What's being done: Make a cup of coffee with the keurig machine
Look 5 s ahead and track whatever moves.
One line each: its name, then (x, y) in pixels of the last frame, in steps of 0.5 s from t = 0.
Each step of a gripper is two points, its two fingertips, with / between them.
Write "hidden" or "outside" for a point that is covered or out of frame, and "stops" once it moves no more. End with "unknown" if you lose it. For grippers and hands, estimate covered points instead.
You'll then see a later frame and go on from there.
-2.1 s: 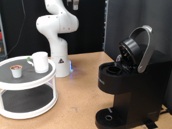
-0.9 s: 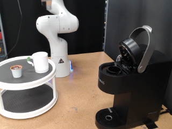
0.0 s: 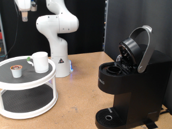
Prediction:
white two-finger robot gripper: (25, 21)/(24, 16) (17, 28)/(17, 23) (14, 30)/(15, 24) (16, 37)/(16, 31) (15, 48)/(15, 41) (13, 56)/(14, 49) (15, 61)/(15, 54) (17, 66)/(17, 59) (18, 70)/(18, 63) (18, 71)/(18, 64) (17, 72)/(17, 65)

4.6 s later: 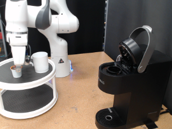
white coffee pod with orange rim: (16, 71) (16, 71) (16, 71) (17, 65) (16, 55) (24, 51) (34, 48) (47, 46) (61, 46) (71, 46) (83, 45)
white two-finger robot gripper: (18, 71)/(18, 64) (17, 72)/(17, 65) (16, 72)/(16, 67) (17, 66)/(17, 61) (16, 55)/(16, 51) (24, 51)/(23, 47) (34, 47)/(33, 44) (46, 45)/(45, 41) (59, 44)/(59, 41) (69, 45)/(68, 41) (83, 44)/(80, 40)

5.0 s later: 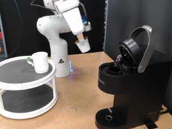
white coffee pod with orange rim: (83, 45) (91, 47) (97, 49) (103, 52) (110, 55) (112, 60) (114, 65) (114, 69) stops
white two-finger robot gripper: (83, 44)/(80, 40) (91, 46)/(88, 43) (98, 49)/(95, 44) (104, 52)/(100, 48) (111, 55)/(107, 51) (114, 60)/(110, 55) (115, 65)/(111, 60) (117, 71)/(112, 65) (119, 74)/(111, 65) (122, 74)/(112, 63) (121, 67)/(111, 58)

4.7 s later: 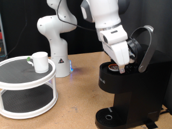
black Keurig lid with silver handle: (138, 49) (138, 49) (137, 49) (137, 49) (137, 49) (137, 49) (137, 49) (137, 49) (137, 49) (137, 49) (134, 50)
white two-finger robot gripper: (123, 73)/(113, 62) (119, 64)/(110, 55) (116, 55)/(107, 47) (110, 39)/(102, 34) (106, 23)/(98, 20) (116, 23)/(106, 20) (137, 24)/(122, 20) (147, 22)/(134, 19) (150, 22)/(144, 21) (151, 25)/(149, 24) (146, 27)/(144, 27)

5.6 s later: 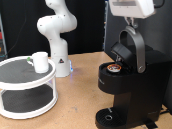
black Keurig lid with silver handle: (129, 51) (124, 56) (122, 61) (121, 64) stops
white two-finger robot gripper: (135, 28)/(132, 27) (117, 37)/(115, 37) (105, 51)/(103, 50) (98, 64)/(95, 63) (97, 66)/(95, 65) (97, 65)/(95, 64) (97, 60)/(95, 59) (96, 50)/(94, 49) (91, 46)/(89, 44) (84, 44)/(83, 43) (77, 43)/(77, 42)

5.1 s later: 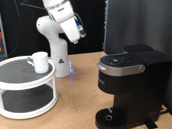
white two-finger robot gripper: (76, 43)/(75, 42) (72, 44)/(72, 41) (65, 41)/(67, 37) (60, 38)/(62, 35) (52, 32)/(54, 30) (44, 31)/(47, 28) (33, 30)/(35, 27) (28, 29)/(30, 26) (26, 32)/(29, 29) (26, 39)/(29, 35) (27, 46)/(31, 42)

